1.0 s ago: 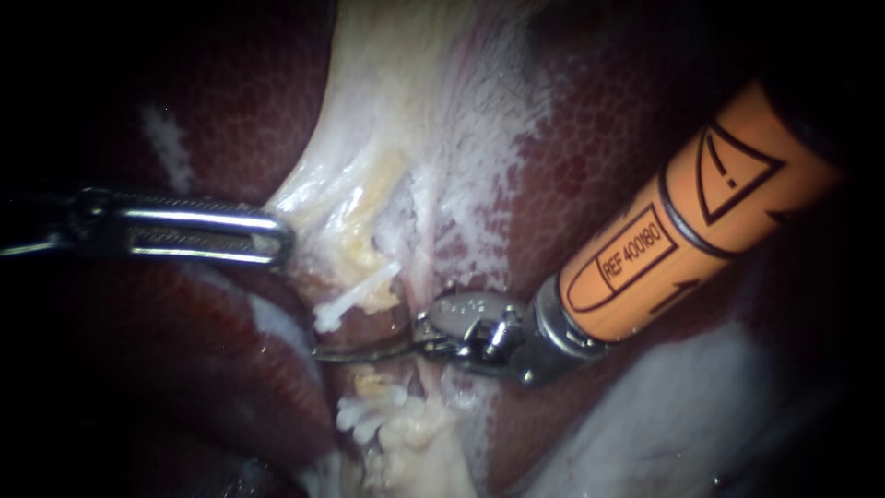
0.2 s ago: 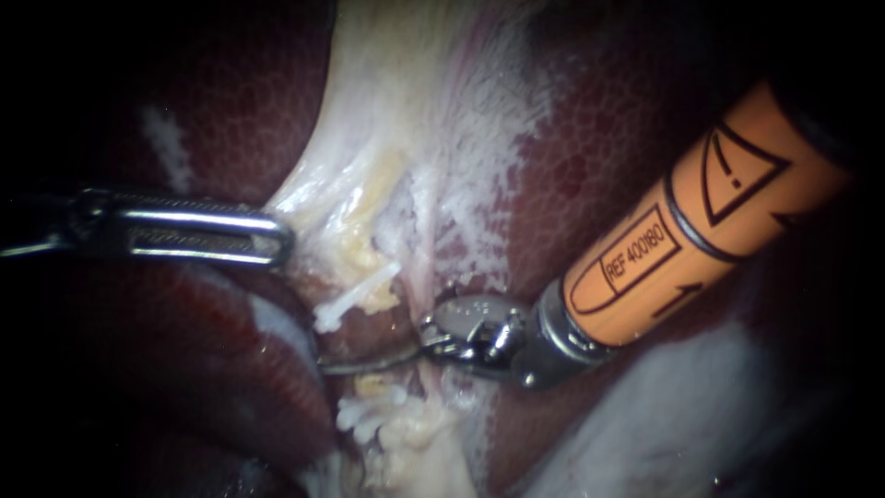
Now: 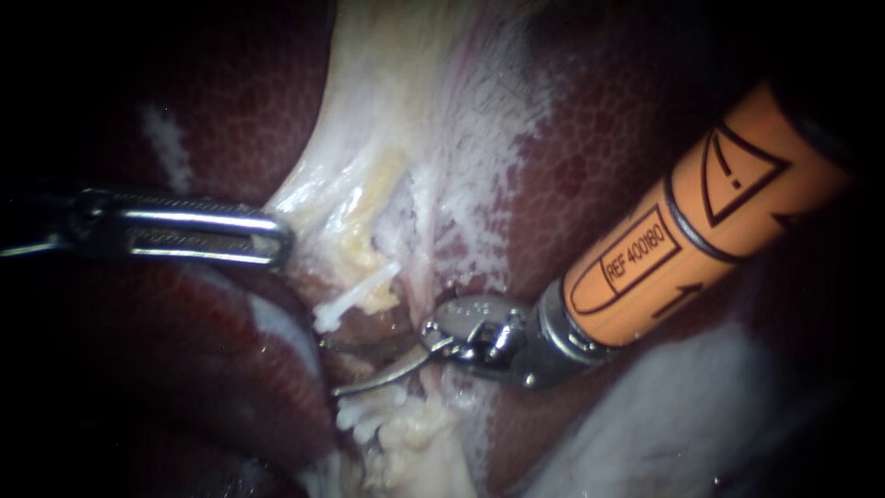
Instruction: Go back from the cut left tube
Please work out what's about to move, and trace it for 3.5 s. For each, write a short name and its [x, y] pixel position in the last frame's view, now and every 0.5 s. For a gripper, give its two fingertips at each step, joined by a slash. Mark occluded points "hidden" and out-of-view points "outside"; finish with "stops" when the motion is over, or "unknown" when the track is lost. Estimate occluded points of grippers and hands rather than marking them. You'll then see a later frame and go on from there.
pale gallbladder with white clip: [376, 152] [376, 152] [376, 152] [376, 152] [376, 152] [377, 152] [386, 150] [401, 147]
left gripper: [286, 232]/[283, 259] [286, 232]/[283, 259] [288, 234]/[283, 259] [290, 235]/[286, 260] [291, 235]/[288, 261] [295, 236]/[291, 262] [326, 248]/[322, 271] [364, 258]/[359, 279]
right gripper: [326, 349]/[333, 393] [333, 347]/[343, 403] [411, 332]/[434, 383] [519, 273]/[555, 342] [530, 257]/[552, 339] [533, 248]/[548, 338] stops

